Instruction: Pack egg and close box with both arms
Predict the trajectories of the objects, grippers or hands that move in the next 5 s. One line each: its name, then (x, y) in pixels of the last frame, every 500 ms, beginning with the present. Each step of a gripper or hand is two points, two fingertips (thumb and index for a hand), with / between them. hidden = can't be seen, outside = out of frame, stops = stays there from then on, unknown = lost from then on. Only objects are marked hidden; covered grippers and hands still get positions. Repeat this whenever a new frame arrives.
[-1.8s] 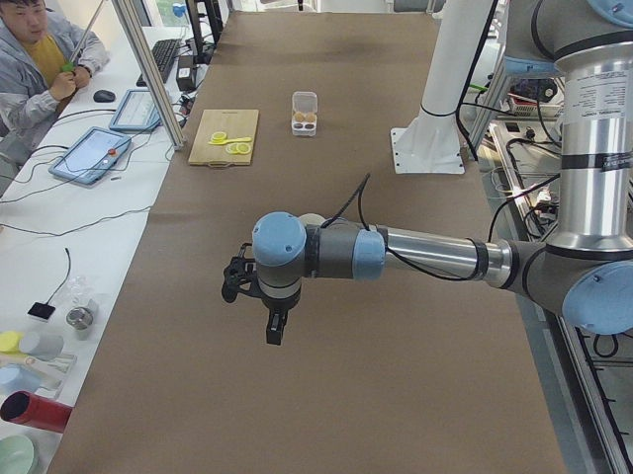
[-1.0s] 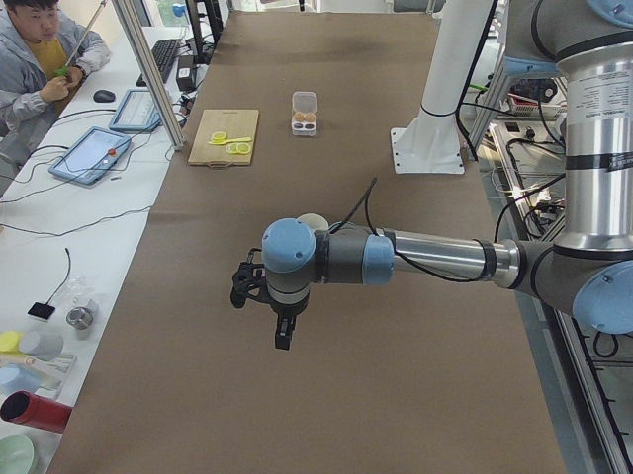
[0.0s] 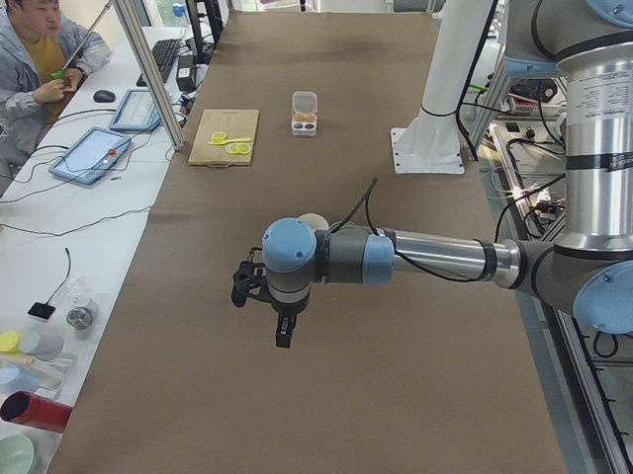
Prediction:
metal stick with green handle: (82, 40) (83, 42) (83, 44) (83, 46) (84, 46) (84, 47) (85, 47) (85, 47) (75, 45) (65, 43) (58, 42)
hand on the left: (60, 81)/(64, 87) (61, 86)/(65, 92) (61, 91)/(67, 96) (59, 90)/(66, 96) (55, 83)/(63, 91) (59, 82)/(67, 90) (68, 87)/(76, 93) (78, 92)/(85, 96) (60, 67)/(58, 72) (42, 42)/(31, 48) (28, 25)/(13, 32)
hand on the right: (65, 76)/(65, 89) (64, 77)/(64, 89) (64, 78)/(62, 89) (63, 77)/(61, 88) (63, 76)/(61, 85) (63, 76)/(61, 85) (64, 77)/(62, 87) (65, 79)/(63, 89) (63, 73)/(63, 84) (60, 67)/(63, 80) (58, 64)/(62, 77)
robot's left gripper: (286, 339)/(294, 302) (288, 339)/(295, 302) (289, 308)/(289, 273) (300, 258)/(293, 229) (309, 232)/(300, 212) (316, 230)/(306, 216) (321, 234)/(313, 222) (320, 239)/(312, 228) stops

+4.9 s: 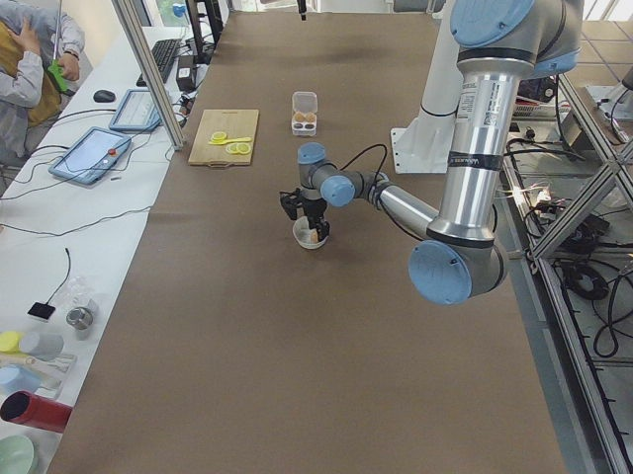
brown egg: (316, 236) (317, 230) (317, 222) (304, 182) (292, 142) (286, 122) (290, 119) (299, 116) (302, 116) (306, 116) (307, 117)
metal stick with green handle: (57, 41) (60, 43) (63, 44) (68, 42) (73, 40) (81, 39) (87, 39) stops
hand on the left: (28, 23)/(10, 30) (30, 33)/(25, 41) (32, 44)/(40, 53) (50, 64)/(58, 71) (68, 84)/(75, 88) (77, 94)/(84, 97) stops
hand on the right: (58, 62)/(62, 76) (56, 68)/(60, 82) (54, 74)/(58, 87) (56, 81)/(60, 91) (58, 88)/(62, 95) (60, 91)/(64, 96) stops
robot's left gripper: (321, 241)/(313, 229) (321, 239)/(315, 231) (321, 228)/(316, 220) (304, 190)/(299, 181) (296, 146)/(294, 136) (282, 125)/(285, 115) (290, 127)/(296, 119) (297, 120)/(303, 113) (304, 121)/(310, 114) stops

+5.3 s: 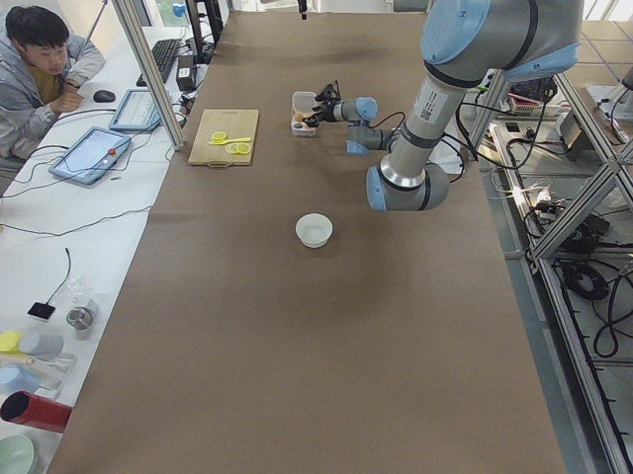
hand on the left: (76, 94)/(83, 98) (75, 94)/(82, 98) (74, 95)/(81, 98) (75, 95)/(82, 98) (76, 94)/(83, 97) (84, 86)/(92, 88) (92, 79)/(101, 79) (98, 73)/(107, 72) stops
robot's left gripper: (304, 119)/(311, 111) (304, 116)/(316, 103) (294, 103)/(305, 89) (283, 121)/(285, 116) (278, 167)/(278, 167) (289, 217)/(289, 217) (293, 252)/(297, 236) (292, 260)/(298, 233) stops
robot's right gripper: (306, 21)/(303, 14) (305, 21)/(302, 14) (304, 20)/(301, 14) (302, 19)/(299, 13) (299, 24)/(297, 17) (299, 57)/(299, 50) (304, 79)/(304, 72) (307, 89)/(308, 86) (309, 93)/(309, 93) (309, 99)/(309, 99) (307, 107)/(307, 107)

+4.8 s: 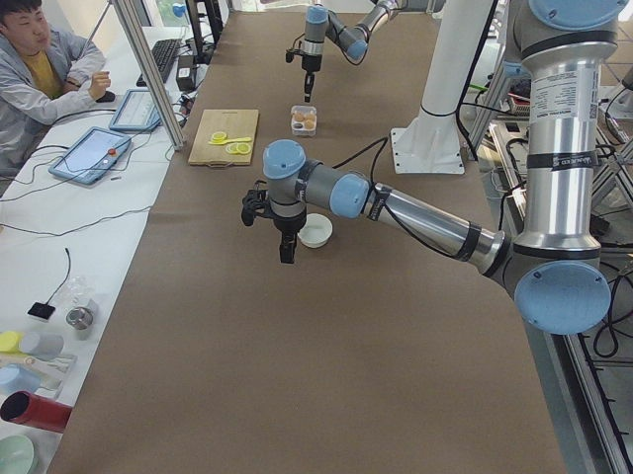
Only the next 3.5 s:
hand on the left: (99, 74)/(108, 73) (99, 74)/(108, 73) (100, 75)/(108, 74) (100, 75)/(109, 74) (100, 75)/(109, 74) (100, 74)/(109, 73) (93, 74)/(102, 73) (54, 96)/(61, 100)
robot's left gripper: (290, 261)/(296, 233) (289, 260)/(295, 232) (288, 262)/(293, 234) (285, 270)/(291, 241) (290, 299)/(299, 268) (302, 337)/(312, 303) (300, 343)/(309, 309) (300, 343)/(309, 309)
robot's right gripper: (308, 103)/(308, 103) (304, 102)/(304, 102) (293, 63)/(295, 61) (298, 37)/(298, 31) (307, 15)/(304, 6) (316, 8)/outside stops

